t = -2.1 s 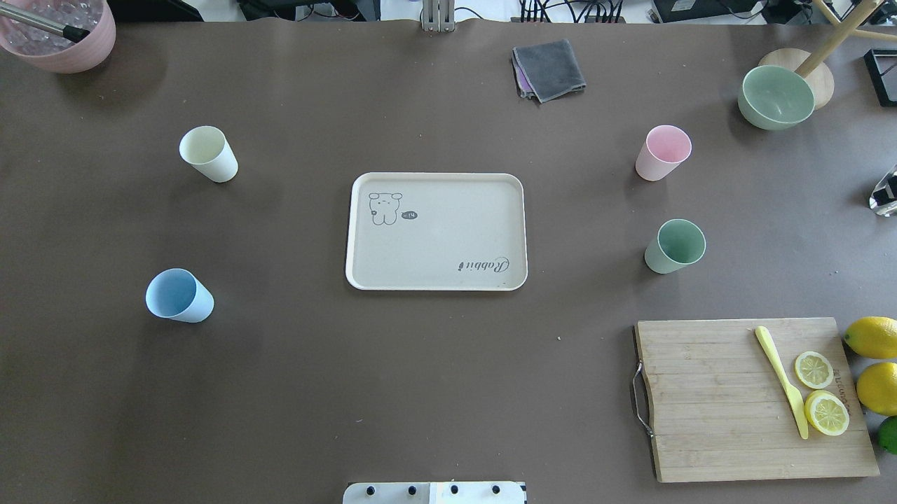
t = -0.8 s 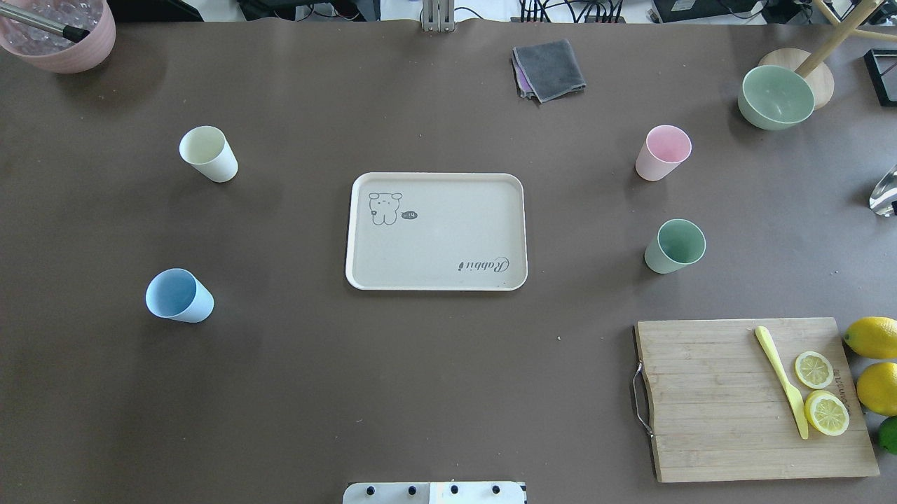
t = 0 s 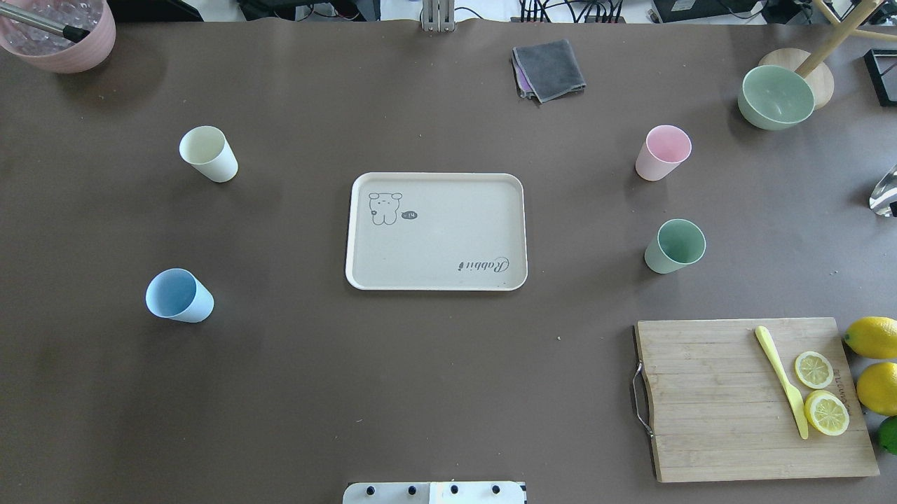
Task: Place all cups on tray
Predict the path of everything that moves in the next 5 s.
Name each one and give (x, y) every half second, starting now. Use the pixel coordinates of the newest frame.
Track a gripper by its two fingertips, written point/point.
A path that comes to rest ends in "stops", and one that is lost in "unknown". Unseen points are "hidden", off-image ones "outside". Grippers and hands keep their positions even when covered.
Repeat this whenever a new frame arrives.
green cup: (676, 246) (676, 246) (676, 246) (676, 246) (676, 246) (676, 246) (677, 246) (659, 239) (589, 223) (524, 244) (486, 254)
robot's left gripper: outside outside outside outside outside outside outside outside outside outside/(2, 227) (34, 224)/(77, 221)
robot's right gripper: outside outside (892, 210)/outside (826, 224)/(868, 215) (725, 224)/(769, 221) (695, 239)/(735, 236) (689, 246)/(717, 243) (693, 242)/(694, 242) (605, 225)/(606, 225) (520, 259)/(521, 260) (505, 261)/(507, 261)

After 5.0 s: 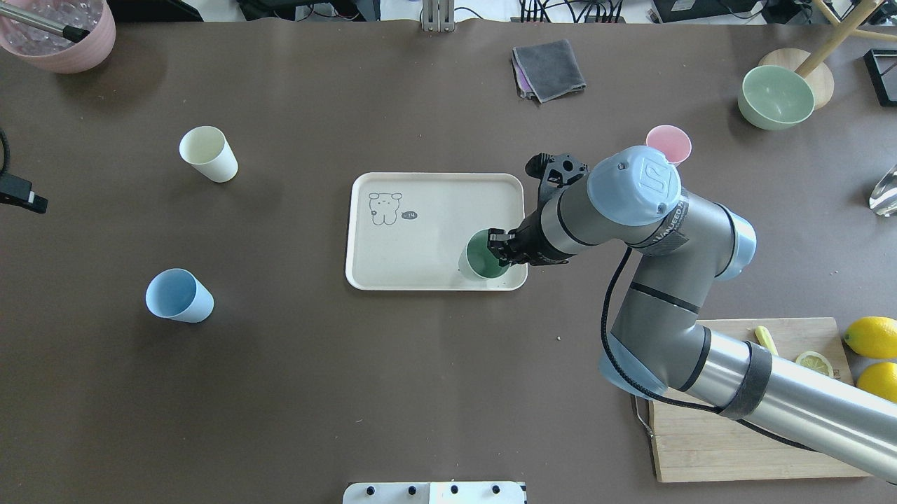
blue cup: (179, 295) (179, 295) (179, 295) (182, 295) (226, 276) (310, 235) (369, 220) (404, 224) stops
pink cup: (663, 153) hidden hidden hidden hidden (663, 153) (663, 153) (663, 153) (663, 153) (633, 148) (550, 149)
robot's left gripper: (36, 224)/(80, 222) (94, 256)/(136, 252) (140, 286)/(182, 285) (170, 300)/(207, 299) (217, 289)/(218, 289) (313, 239)/(314, 239) (374, 226)/(375, 226) (390, 227)/(399, 226) (337, 201)/(386, 193) (198, 141)/(245, 145) (149, 118)/(194, 123)
robot's right gripper: (505, 261)/(507, 261) (497, 253)/(512, 255) (503, 219)/(552, 229) (517, 210)/(566, 221) (552, 190)/(601, 201) (624, 152)/(673, 159) (668, 131)/(717, 134) (672, 138)/(718, 141) (669, 156)/(701, 158) (643, 142)/(645, 142) (560, 157)/(561, 157)

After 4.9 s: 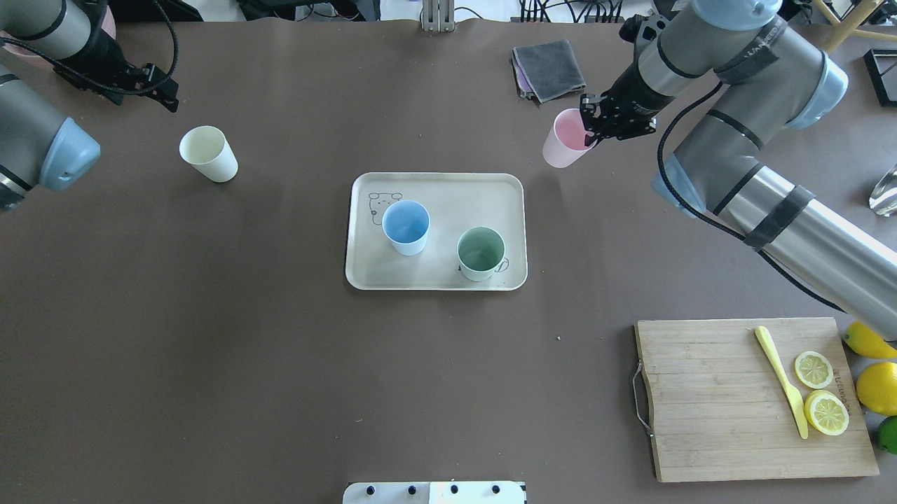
pink cup: (569, 137) (503, 178) (489, 188) stops
cream cup: (209, 154) (209, 154) (209, 154) (240, 150) (346, 149) (387, 176) (399, 183) stops
robot's left gripper: (148, 117)/(194, 123) (171, 136)/(214, 141) (195, 158)/(220, 161) (249, 142)/(250, 142) (349, 155)/(351, 155) (380, 179)/(395, 177) (270, 158)/(315, 157) (140, 149)/(185, 158) (21, 161)/(64, 176) outside/(4, 196) outside
robot's right gripper: (579, 147)/(580, 148) (526, 186)/(527, 186) (503, 188)/(518, 192) (518, 160)/(565, 171) (555, 157)/(603, 168) (595, 152)/(643, 160) (650, 138)/(699, 144) (724, 138)/(773, 139) (819, 151)/(868, 146) (873, 154)/outside (883, 155)/outside

